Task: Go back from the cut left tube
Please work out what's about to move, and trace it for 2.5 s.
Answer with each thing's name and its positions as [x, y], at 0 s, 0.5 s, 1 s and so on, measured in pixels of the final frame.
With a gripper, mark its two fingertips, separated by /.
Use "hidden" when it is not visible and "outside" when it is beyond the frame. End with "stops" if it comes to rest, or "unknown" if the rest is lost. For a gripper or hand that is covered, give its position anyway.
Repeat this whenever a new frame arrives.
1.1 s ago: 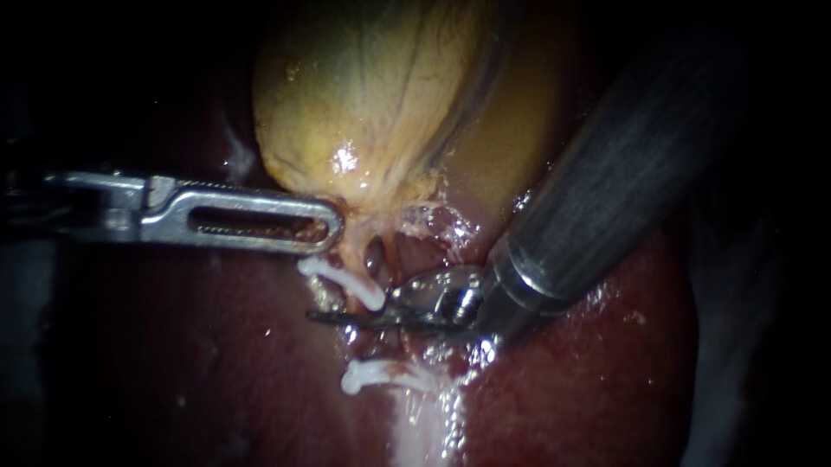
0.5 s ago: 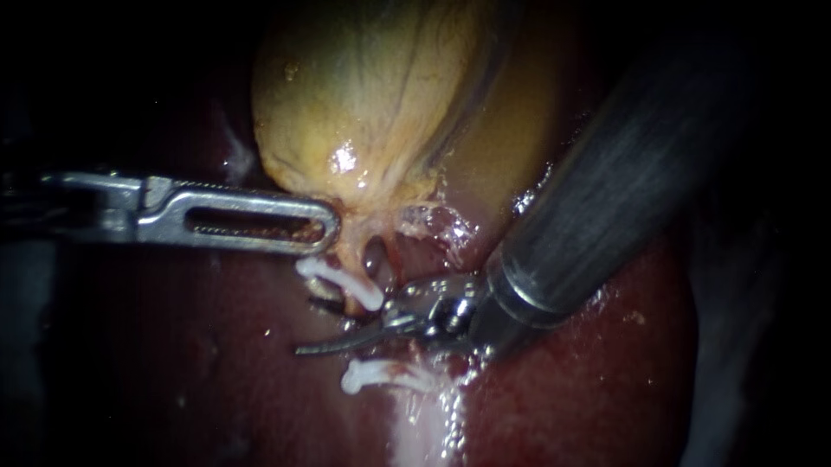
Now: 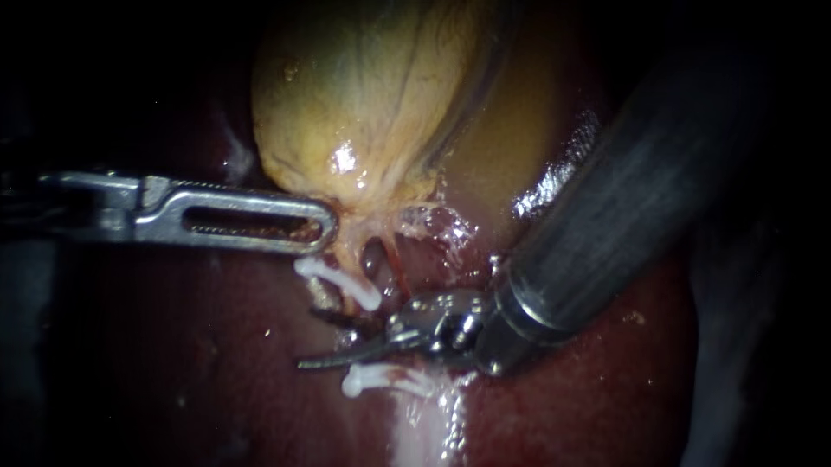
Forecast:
tube stump with white clip: [345, 270] [343, 268] [343, 267] [343, 267] [353, 270] [384, 283]
left gripper: [338, 221]/[335, 230] [334, 218]/[332, 228] [334, 218]/[331, 227] [334, 218]/[331, 227] [345, 226]/[343, 235] [396, 240]/[393, 249]
right gripper: [297, 366]/[310, 311] [350, 374]/[360, 317] [425, 355]/[426, 293] [506, 323]/[492, 252] [522, 306]/[506, 233] [522, 306]/[506, 233]

